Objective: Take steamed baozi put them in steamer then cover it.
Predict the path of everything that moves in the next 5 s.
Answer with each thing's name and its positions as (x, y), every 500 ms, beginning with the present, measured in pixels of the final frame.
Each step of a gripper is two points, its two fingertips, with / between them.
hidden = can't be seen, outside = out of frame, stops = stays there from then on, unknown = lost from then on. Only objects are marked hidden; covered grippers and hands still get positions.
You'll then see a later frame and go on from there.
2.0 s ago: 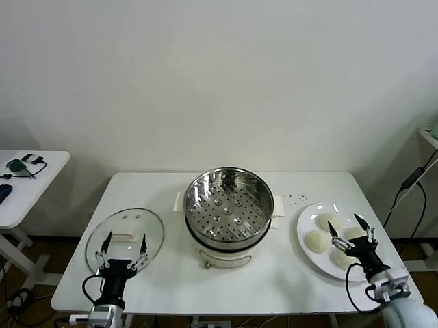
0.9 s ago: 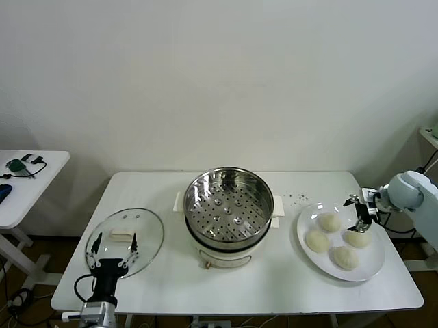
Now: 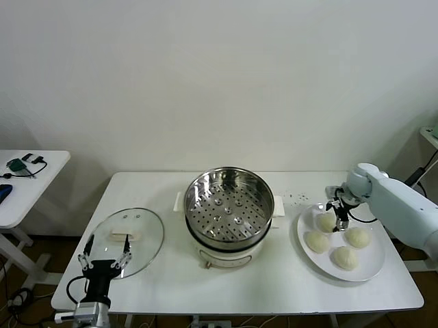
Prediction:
white baozi: (328, 222) (326, 221) (324, 200) (290, 156) (259, 173) (232, 187) (228, 193) stops
robot's left gripper: (93, 235)/(126, 234) (93, 236)/(126, 235) (92, 239)/(126, 238) (94, 243)/(127, 242) (96, 244)/(129, 244) (96, 243)/(129, 243) (95, 244)/(129, 244) (97, 244)/(131, 244) (97, 245)/(131, 245) (94, 249)/(128, 249) (93, 254)/(127, 254)
robot's right gripper: (330, 214)/(336, 234) (329, 213)/(336, 230) (307, 172)/(322, 188) (260, 153)/(281, 162) (229, 179)/(252, 180) (219, 194)/(241, 193) (217, 192)/(242, 191) (250, 165)/(275, 177) (312, 187)/(323, 211) (321, 226)/(329, 250) (317, 232)/(322, 255)

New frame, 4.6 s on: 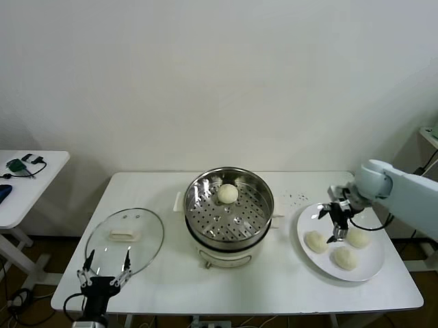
white baozi: (317, 241) (317, 241) (315, 241) (313, 206) (265, 162) (220, 168) (211, 200) (208, 215) stops
robot's left gripper: (94, 250)/(128, 250) (93, 254)/(127, 254) (92, 256)/(126, 256) (95, 256)/(128, 256) (99, 251)/(133, 253) (104, 247)/(137, 250) (104, 247)/(137, 251) (104, 248)/(137, 251) (104, 248)/(137, 252) (100, 250)/(133, 253) (97, 255)/(131, 258)
robot's right gripper: (321, 229)/(328, 253) (317, 233)/(322, 256) (317, 230)/(320, 249) (302, 176)/(305, 195) (248, 149)/(250, 169) (215, 174)/(217, 193) (210, 202)/(213, 221) (210, 202)/(215, 226) (250, 182)/(258, 206) (310, 200)/(318, 226) (340, 236)/(349, 261)

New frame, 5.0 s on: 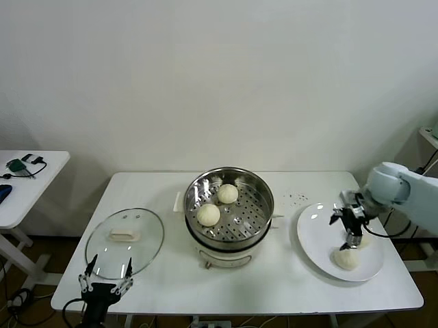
white baozi: (346, 258) (346, 258) (345, 258) (341, 248) (318, 204) (274, 179) (245, 210) (237, 229) stops
robot's left gripper: (97, 255)/(131, 258) (97, 260)/(131, 262) (97, 262)/(130, 264) (97, 261)/(130, 263) (98, 260)/(131, 263) (97, 262)/(131, 264) (96, 261)/(130, 264) (97, 263)/(130, 265) (98, 265)/(131, 267) stops
robot's right gripper: (340, 236)/(349, 261) (345, 245)/(355, 270) (344, 250)/(353, 272) (340, 240)/(350, 260) (302, 179)/(321, 192) (248, 183)/(272, 186) (231, 221)/(254, 217) (223, 234)/(251, 229) (232, 206)/(261, 205) (282, 175)/(303, 195) (333, 205)/(342, 230)

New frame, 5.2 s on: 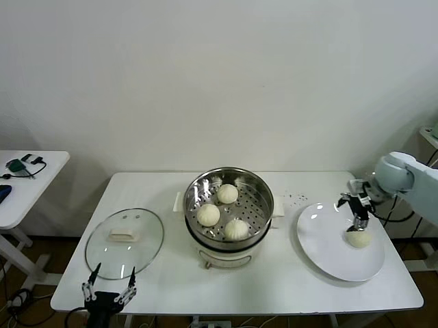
white baozi: (358, 237) (358, 237) (357, 237) (355, 232) (329, 216) (289, 195) (254, 183) (248, 203) (251, 206) stops
robot's left gripper: (101, 263)/(134, 266) (99, 265)/(132, 268) (98, 266)/(131, 269) (97, 264)/(130, 267) (101, 260)/(135, 263) (106, 256)/(140, 260) (107, 253)/(141, 259) (108, 255)/(141, 260) (109, 255)/(142, 261) (106, 254)/(139, 259) (100, 248)/(134, 252)
robot's right gripper: (348, 214)/(356, 238) (362, 225)/(368, 249) (359, 229)/(365, 252) (358, 228)/(363, 248) (329, 185)/(332, 204) (279, 160)/(283, 179) (252, 182)/(257, 201) (252, 196)/(256, 215) (252, 193)/(258, 215) (249, 171)/(254, 195) (250, 150)/(246, 176)

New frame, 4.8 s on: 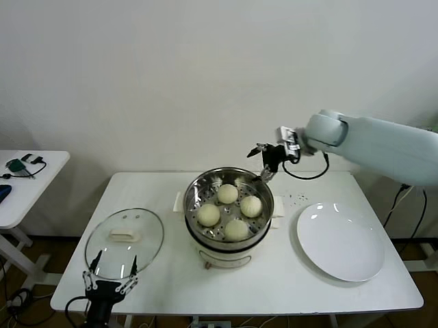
glass lid with white handle: (125, 243) (125, 243) (125, 243) (125, 243) (125, 243) (125, 243) (124, 243) (120, 241) (108, 234) (96, 222) (131, 196)
robot's left gripper: (102, 251)/(136, 255) (96, 243)/(130, 247) (85, 228)/(118, 237) (111, 224)/(123, 241) (123, 222)/(125, 239) (119, 217)/(121, 233) (119, 210)/(122, 224) (120, 215)/(121, 220) (114, 212)/(114, 214) (94, 195)/(95, 197) (123, 167)/(124, 169)
robot's right gripper: (249, 157)/(250, 183) (259, 142)/(248, 166) (287, 151)/(266, 167) (314, 179)/(290, 188) (328, 197)/(304, 203) (332, 202)/(308, 209) (332, 207)/(308, 215) (333, 207)/(309, 215) (336, 205)/(311, 213) (335, 202)/(311, 211) (333, 200)/(310, 209)

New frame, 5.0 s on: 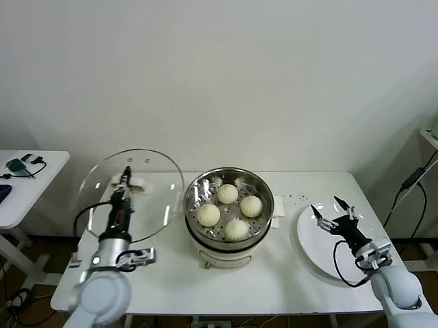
glass lid with white handle: (131, 196) (187, 191) (203, 196) (220, 200) (230, 203) stops
robot's left gripper: (123, 167)/(124, 169) (182, 162)/(183, 164) (218, 169)/(218, 171) (230, 175)/(230, 177) (230, 172)/(231, 174) (229, 174)/(229, 176) (230, 177)/(230, 179) (229, 173)/(229, 182) (223, 174)/(226, 195) (173, 173)/(187, 193) (110, 190)/(142, 200)
robot's right gripper: (333, 200)/(310, 209) (336, 202)/(313, 211) (341, 204)/(318, 213) (345, 206)/(321, 214) (347, 208)/(324, 216) stops

